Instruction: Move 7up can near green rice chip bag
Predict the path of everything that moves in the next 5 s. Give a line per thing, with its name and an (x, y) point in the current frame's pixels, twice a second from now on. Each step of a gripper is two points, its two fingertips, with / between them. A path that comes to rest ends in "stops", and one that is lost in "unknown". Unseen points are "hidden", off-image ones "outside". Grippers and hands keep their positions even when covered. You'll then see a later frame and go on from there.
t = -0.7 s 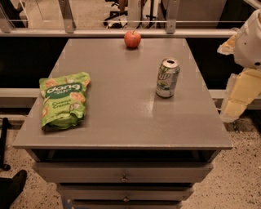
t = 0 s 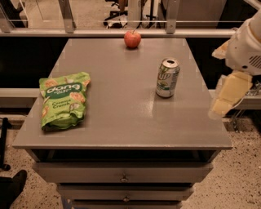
7up can: (168, 78) (168, 78) (168, 78) (168, 78) (168, 78) (167, 71) (168, 61) (164, 54) (148, 56) (123, 59) (108, 63)
robot gripper with yellow fingers: (213, 116)/(213, 55) (188, 110)/(199, 63) (173, 103)/(188, 65) (163, 96)/(177, 65) (153, 89)/(167, 64) (154, 74)/(164, 59) (157, 62)/(165, 50) (153, 55)/(161, 43) (137, 56)/(144, 45) (112, 59)/(120, 48) (98, 63)/(106, 52)

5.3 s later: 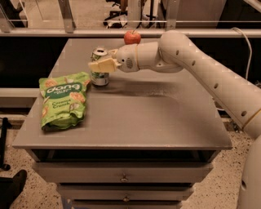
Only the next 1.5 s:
robot gripper with yellow fingers: (89, 66)/(98, 55) (86, 67)/(95, 56) (87, 72)/(98, 55) (89, 77)/(102, 53)

